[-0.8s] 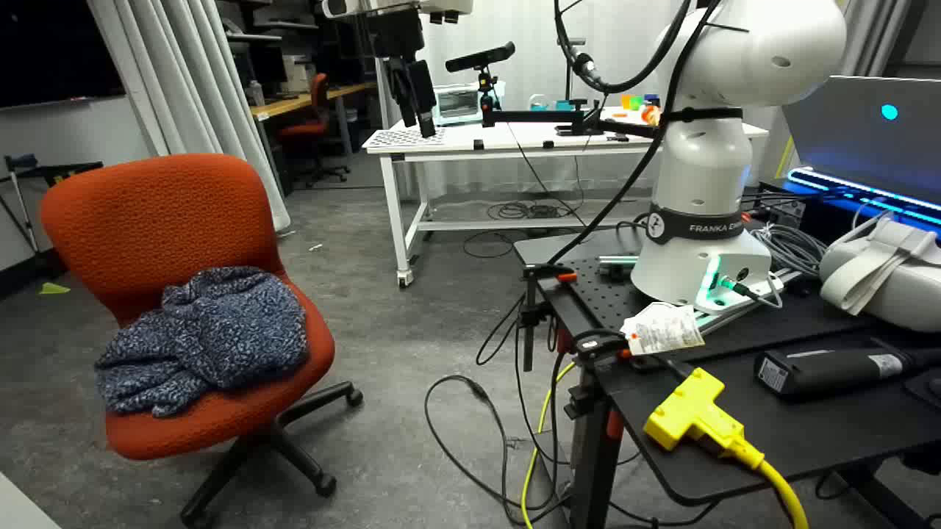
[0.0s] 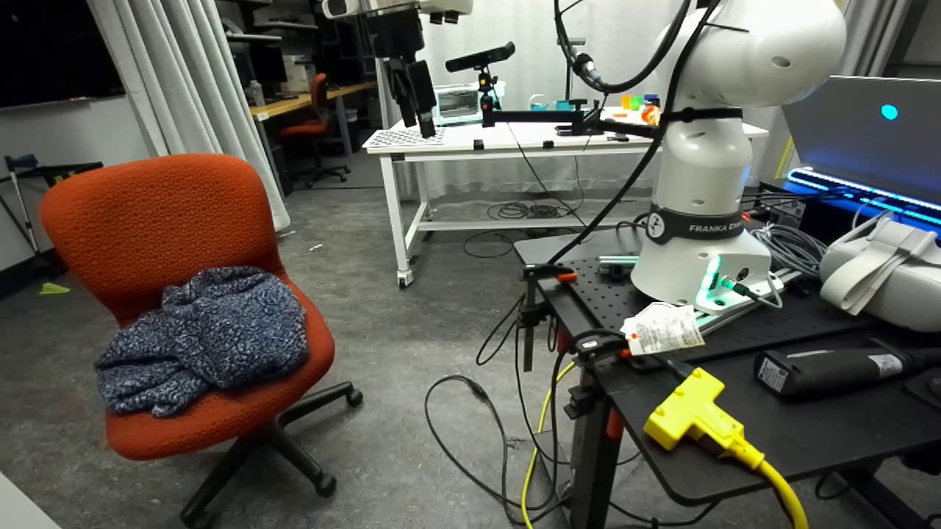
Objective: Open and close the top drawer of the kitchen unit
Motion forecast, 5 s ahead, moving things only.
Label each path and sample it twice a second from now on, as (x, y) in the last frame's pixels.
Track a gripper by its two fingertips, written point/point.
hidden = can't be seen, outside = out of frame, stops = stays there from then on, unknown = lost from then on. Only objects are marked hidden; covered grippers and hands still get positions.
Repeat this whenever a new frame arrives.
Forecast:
black two-finger gripper: (428, 135)/(410, 125) (427, 135)/(410, 125) (419, 132)/(400, 122) (397, 129)/(378, 119) (357, 129)/(340, 119) (336, 161)/(318, 149) (331, 216)/(309, 201) (327, 238)/(301, 221) (301, 287)/(270, 264) (260, 364)/(224, 334) (243, 390)/(211, 359)

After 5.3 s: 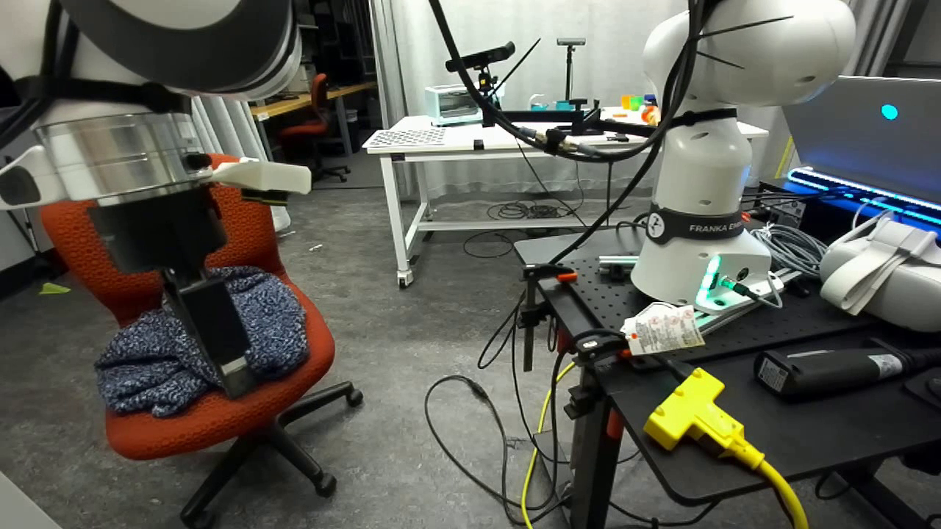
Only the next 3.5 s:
black two-finger gripper: (243, 392)/(215, 361) (195, 476)/(175, 435) outside outside outside outside outside outside

